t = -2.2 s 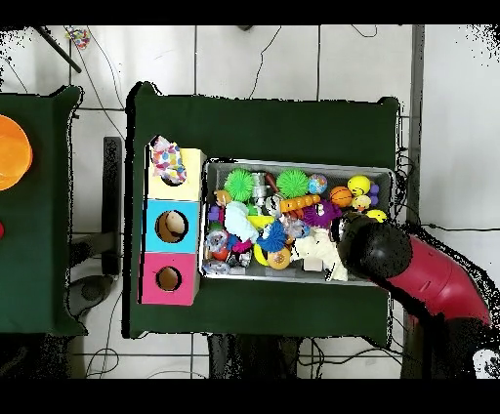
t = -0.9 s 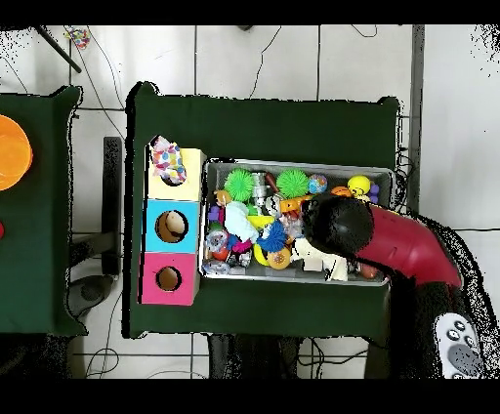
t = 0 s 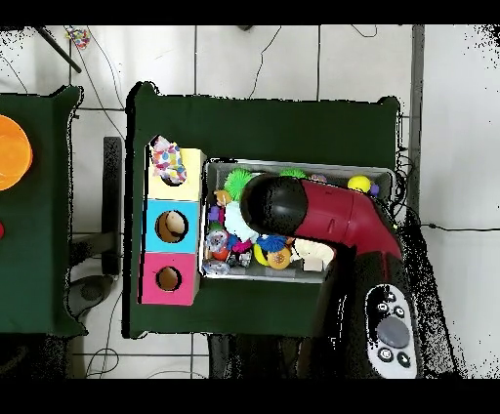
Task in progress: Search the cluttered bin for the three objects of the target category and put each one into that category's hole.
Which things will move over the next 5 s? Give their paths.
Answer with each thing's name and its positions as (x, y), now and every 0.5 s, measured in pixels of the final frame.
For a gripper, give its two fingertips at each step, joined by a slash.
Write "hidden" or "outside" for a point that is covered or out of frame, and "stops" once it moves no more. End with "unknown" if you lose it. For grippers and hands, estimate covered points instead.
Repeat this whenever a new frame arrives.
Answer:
gripper: (274, 195)/(290, 189) (263, 194)/(279, 188) (243, 185)/(259, 178) (216, 171)/(233, 165) (208, 156)/(226, 151) (219, 144)/(237, 140) (232, 133)/(249, 129) (222, 131)/(240, 129) (219, 130)/(236, 128) (222, 132)/(240, 130) (222, 133)/(240, 131)

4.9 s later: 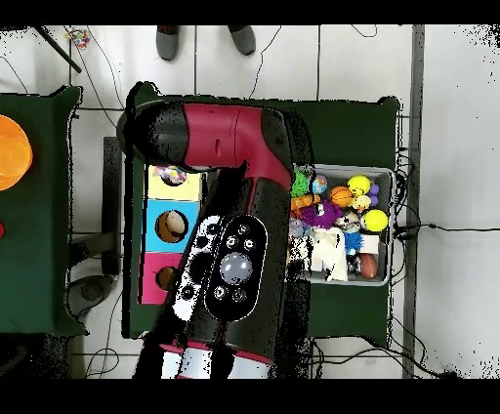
orange plastic bowl: (3, 152) (3, 152) (3, 152) (4, 154) (7, 157) (9, 158) (11, 160) (12, 161) (11, 161) (5, 154) (1, 148)
gripper: (224, 133)/(241, 131) (211, 134)/(228, 131) (208, 134)/(225, 132) (215, 149)/(233, 147) (224, 161)/(241, 160) (214, 163)/(231, 161) (190, 167)/(207, 163) (189, 170)/(206, 167) (196, 171)/(212, 168) (209, 164)/(225, 161) (211, 160)/(227, 157)

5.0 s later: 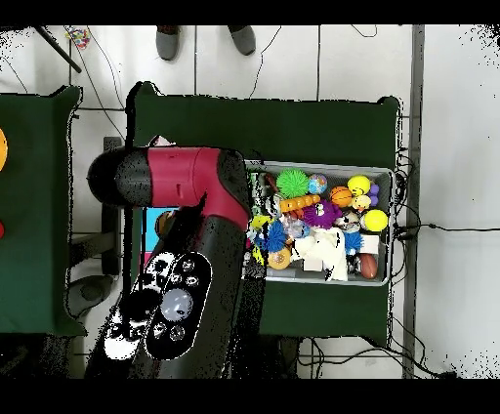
gripper: (211, 161)/(228, 158) (208, 158)/(225, 156) (193, 157)/(210, 156) (175, 156)/(193, 153) (166, 152)/(183, 149) (157, 142)/(174, 139) (154, 137)/(171, 133) (161, 136)/(178, 132) (169, 139)/(185, 134) (174, 142)/(190, 137) (182, 148)/(197, 142)

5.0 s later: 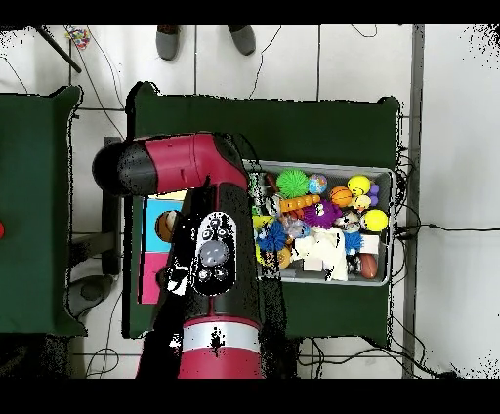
gripper: (182, 148)/(198, 143) (197, 158)/(212, 153) (196, 163)/(211, 158) (184, 160)/(199, 154) (179, 149)/(194, 143) (184, 144)/(198, 138) (185, 143)/(200, 137) (187, 140)/(201, 134) (182, 138)/(198, 132) (167, 139)/(183, 133) (153, 144)/(168, 137)

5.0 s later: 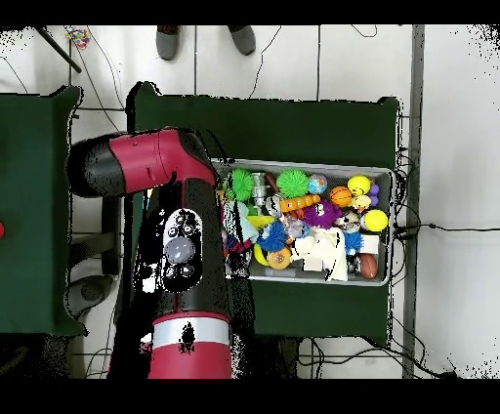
gripper: (152, 144)/(168, 138) (152, 166)/(167, 160) (163, 181)/(178, 175) (172, 189)/(187, 184) (166, 193)/(181, 187) (150, 191)/(165, 184) (151, 185)/(156, 183) (156, 183)/(156, 183) (176, 177)/(176, 177) (179, 163)/(179, 163) (172, 159)/(172, 159)

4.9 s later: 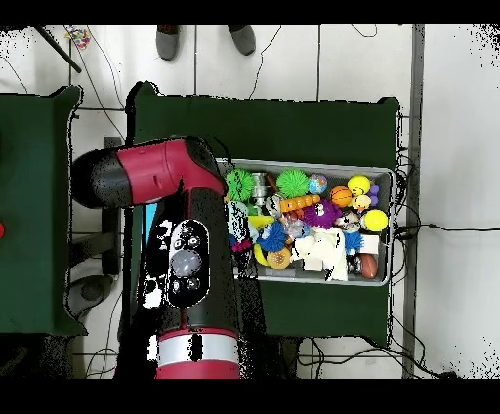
gripper: (175, 158)/(175, 158) (174, 152)/(174, 152) (187, 149)/(187, 149) (191, 142)/(191, 142) (189, 148)/(189, 148) (187, 161)/(187, 161) (194, 186)/(194, 186) (190, 181)/(190, 181) (184, 175)/(184, 175) (177, 176)/(177, 176) (177, 176)/(177, 176)

